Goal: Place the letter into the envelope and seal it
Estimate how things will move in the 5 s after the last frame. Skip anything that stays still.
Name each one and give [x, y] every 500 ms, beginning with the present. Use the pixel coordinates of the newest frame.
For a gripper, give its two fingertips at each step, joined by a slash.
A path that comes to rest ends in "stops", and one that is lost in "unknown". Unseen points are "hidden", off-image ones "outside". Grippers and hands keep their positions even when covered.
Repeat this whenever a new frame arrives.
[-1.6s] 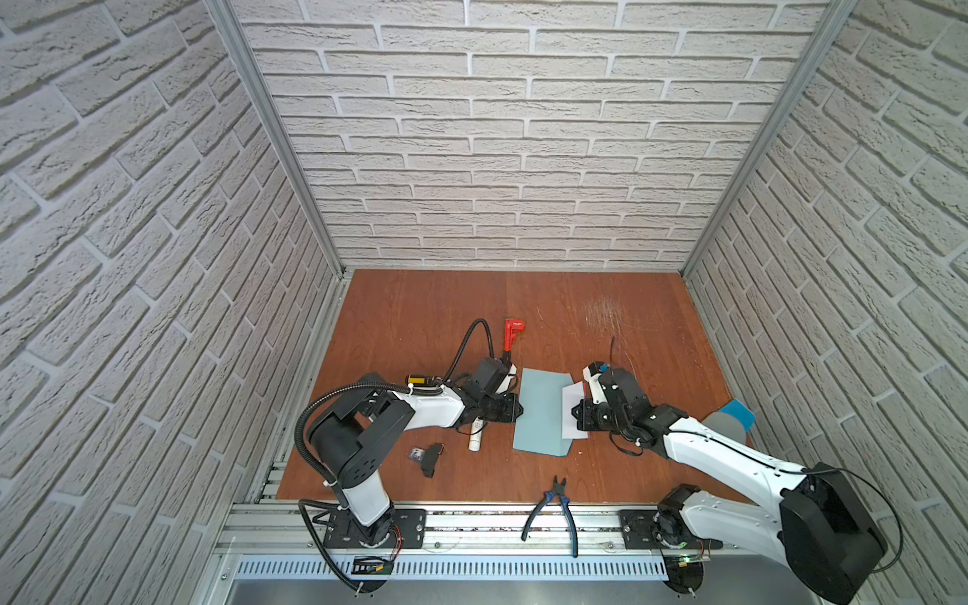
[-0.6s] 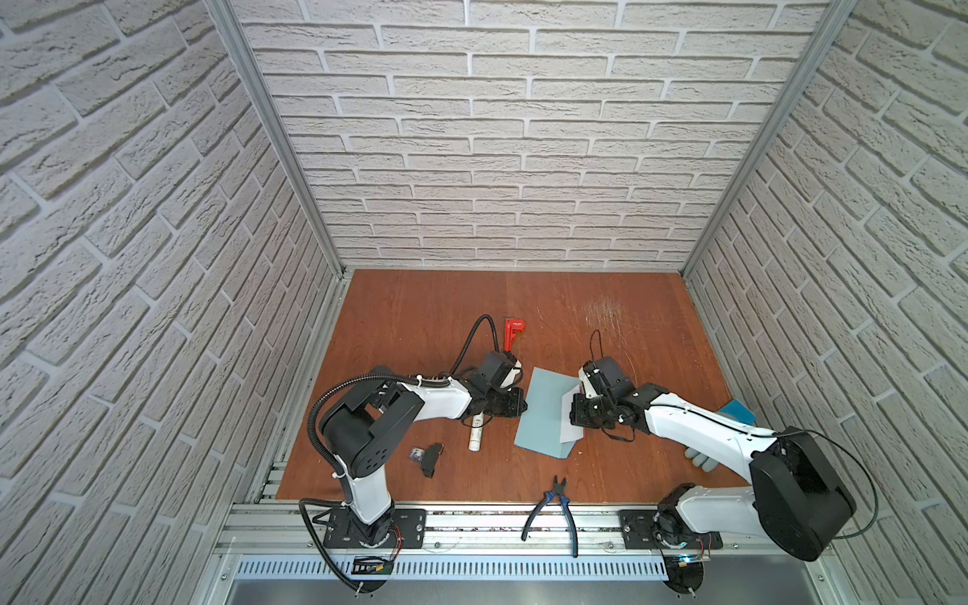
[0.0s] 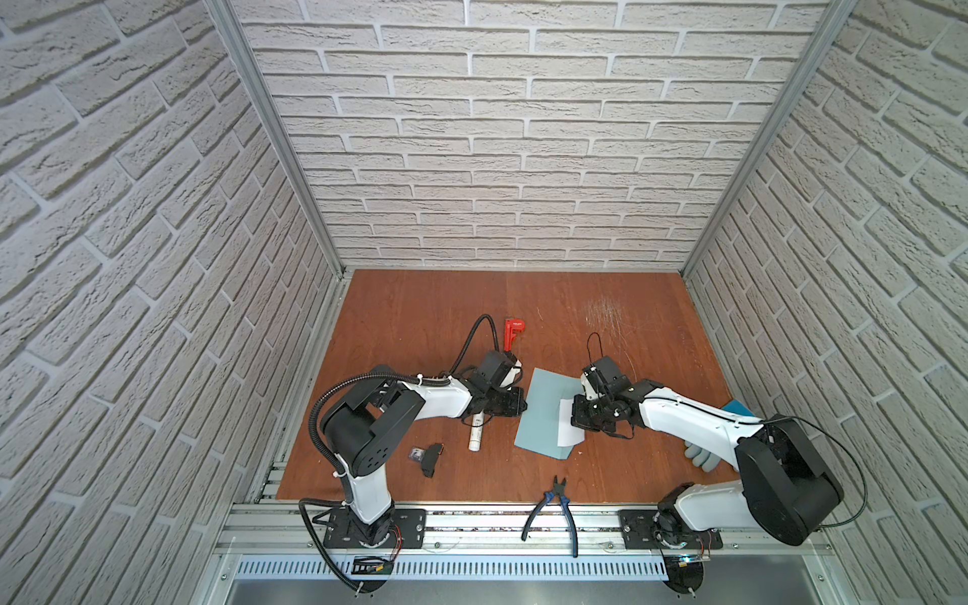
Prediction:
right gripper: [573, 417]/[573, 423] [571, 416]/[571, 422] [568, 414]/[568, 420] [564, 412]/[564, 418] [553, 409]/[556, 415] [560, 410]/[563, 416] [559, 410]/[562, 417] [556, 410]/[559, 416] [554, 410]/[557, 415] [552, 410]/[555, 414] [546, 408]/[549, 414]

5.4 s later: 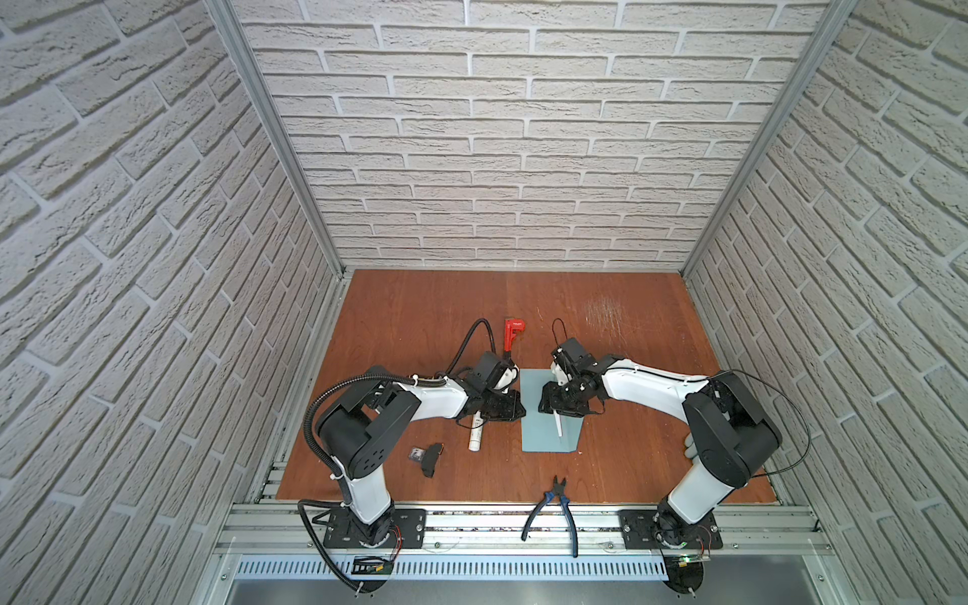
white glue stick: [476, 430] [476, 430] [476, 430] [476, 430] [476, 430] [475, 430] [473, 430] [472, 429] [478, 421] [494, 405] [511, 388]
left gripper: [525, 408]/[525, 414] [525, 408]/[525, 414] [524, 388]/[522, 395] [484, 399]/[493, 398] [464, 432]/[483, 433] [464, 435]/[486, 439] [463, 434]/[486, 439] [464, 432]/[481, 437] [471, 424]/[486, 429] [489, 408]/[502, 413] [507, 391]/[518, 397]
right gripper: [540, 407]/[543, 413] [544, 405]/[548, 410] [559, 389]/[562, 398] [552, 395]/[560, 408] [532, 407]/[545, 426] [529, 408]/[542, 428] [528, 408]/[541, 428] [528, 408]/[541, 428] [528, 404]/[541, 423] [529, 392]/[540, 412] [529, 381]/[539, 400]

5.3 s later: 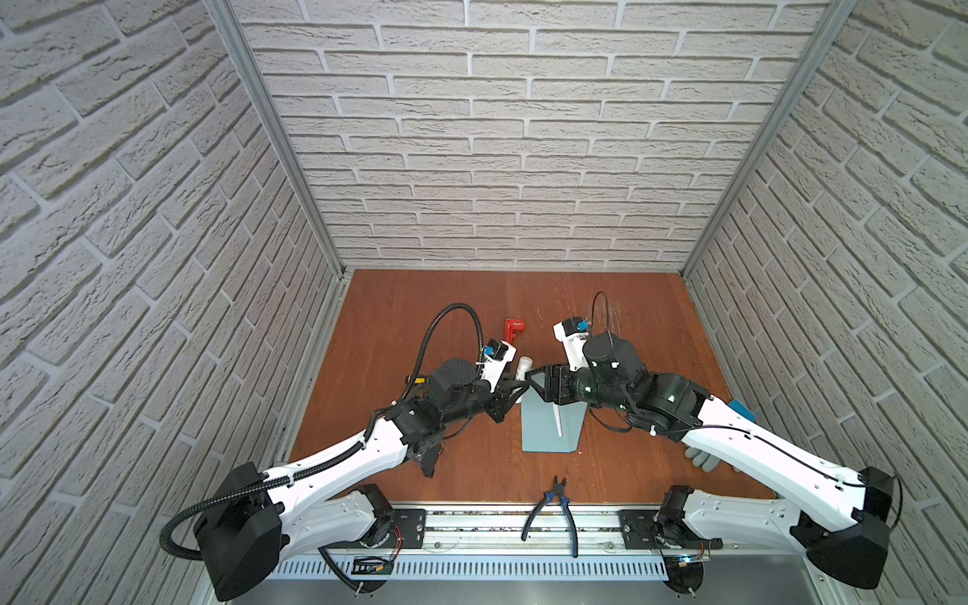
translucent glue cap: [525, 363] [531, 372] [532, 374] [532, 374] [532, 374] [538, 362] [544, 351] hidden hidden hidden hidden
right gripper: [529, 374]/[538, 393] [525, 369]/[534, 387] [528, 368]/[535, 383] [528, 369]/[534, 380] [528, 369]/[534, 380] [533, 358]/[539, 368] [545, 346]/[551, 357] [574, 348]/[579, 358] [580, 363]/[585, 372] [585, 378]/[592, 386] [587, 384]/[594, 393]

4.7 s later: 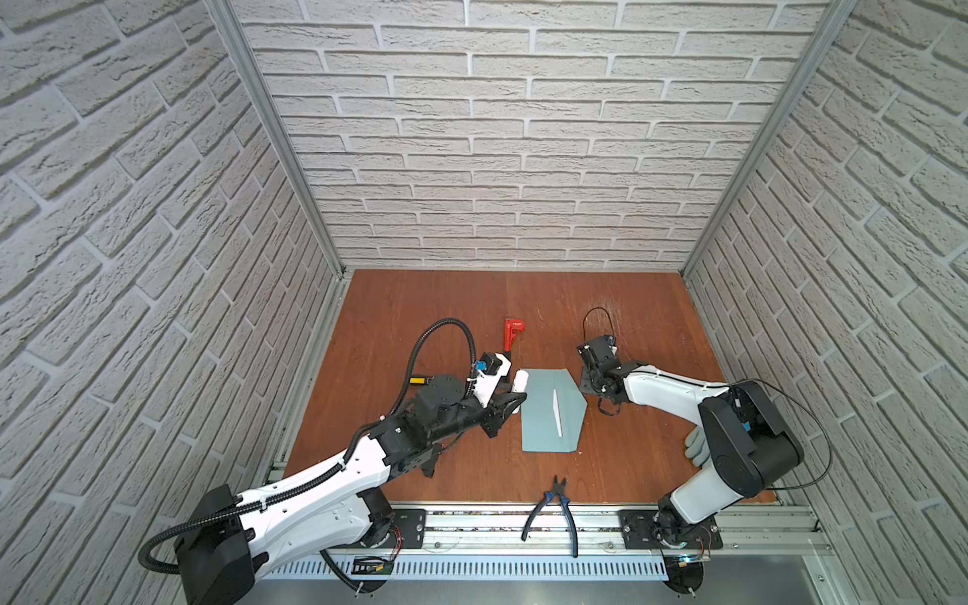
white glue stick: [517, 390] [517, 390] [517, 390] [511, 379] [506, 353] [517, 358] [519, 358] [520, 361] [522, 361] [525, 377] [529, 393]
left gripper: [514, 392]/[526, 396] [514, 392]/[526, 396] [514, 392]/[526, 396] [508, 381]/[520, 384] [503, 353]/[515, 356] [513, 358]/[524, 361] [516, 358]/[528, 361] [517, 361]/[528, 364] [518, 361]/[530, 365] [522, 378]/[533, 382] [526, 395]/[537, 399]
right gripper: [587, 384]/[594, 392] [587, 384]/[594, 393] [587, 379]/[594, 395] [583, 361]/[590, 386] [540, 393]/[525, 409] [528, 381]/[509, 400] [528, 375]/[515, 389] [529, 375]/[518, 387] [531, 375]/[521, 386] [534, 389]/[523, 401] [538, 401]/[524, 419]

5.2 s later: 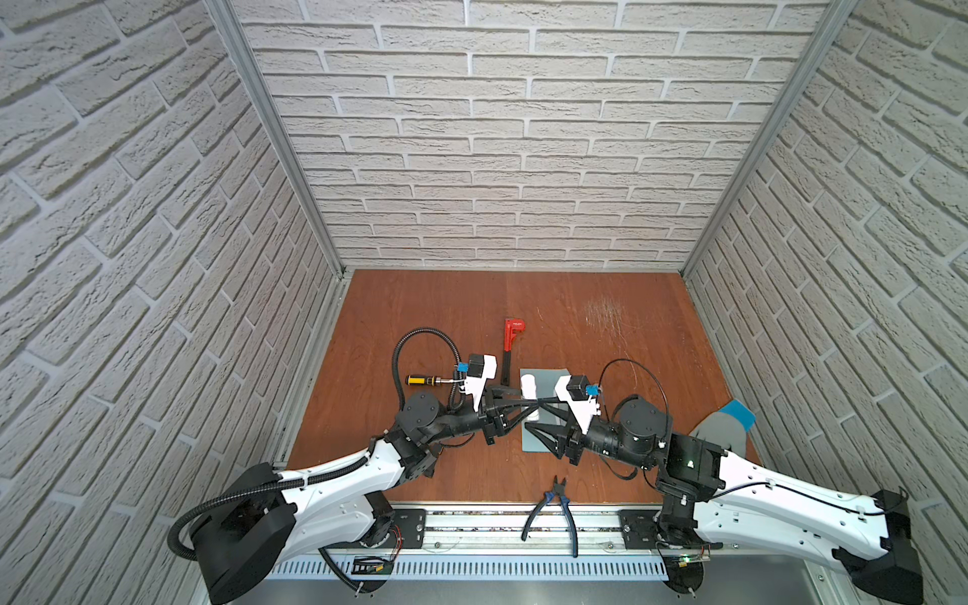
white glue stick: [531, 398] [507, 371] [503, 364] [504, 363] [504, 363] [504, 363] [511, 367] [521, 379] [514, 376] [501, 363] [496, 357]
left gripper: [528, 399]/[538, 404] [506, 373]/[516, 374] [501, 365]/[511, 365] [501, 365]/[512, 365] [502, 365]/[513, 365] [502, 365]/[513, 364] [510, 369]/[520, 369] [519, 382]/[530, 384] [511, 379]/[522, 380] [499, 365]/[510, 364] [495, 358]/[507, 355]
right gripper: [540, 404]/[525, 425] [529, 399]/[510, 423] [522, 385]/[504, 409] [520, 373]/[505, 394] [517, 372]/[507, 385] [516, 372]/[508, 383] [523, 378]/[514, 388] [534, 391]/[522, 403] [541, 397]/[527, 414] [535, 389]/[518, 408] [519, 378]/[499, 396]

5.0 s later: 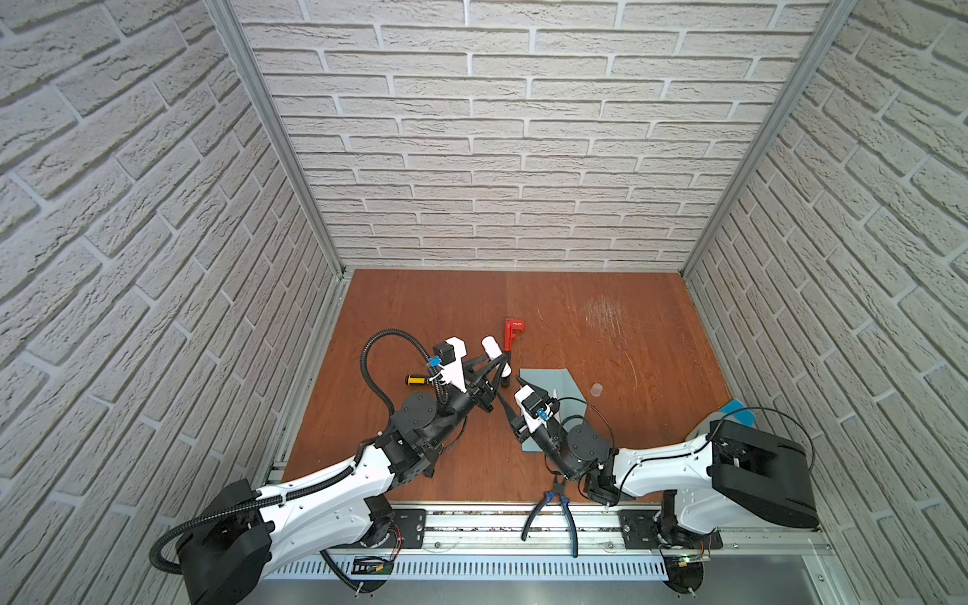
white glue stick: [496, 357] [497, 357] [498, 357] [499, 357] [500, 362] [506, 380] [511, 398] [504, 385] [496, 364] stops
left gripper: [495, 358]/[507, 355] [495, 358]/[507, 355] [496, 358]/[508, 355] [496, 358]/[508, 355] [498, 365]/[509, 363] [503, 382]/[514, 383] [508, 399]/[519, 402] [501, 388]/[512, 388] [494, 366]/[506, 364] [496, 358]/[508, 355] [496, 358]/[508, 355]
right gripper: [519, 378]/[499, 396] [517, 373]/[501, 389] [514, 369]/[502, 382] [511, 366]/[502, 376] [512, 373]/[502, 382] [517, 389]/[506, 401] [522, 405]/[510, 419] [523, 400]/[508, 424] [520, 388]/[502, 410] [518, 376]/[499, 392] [516, 374]/[501, 386]

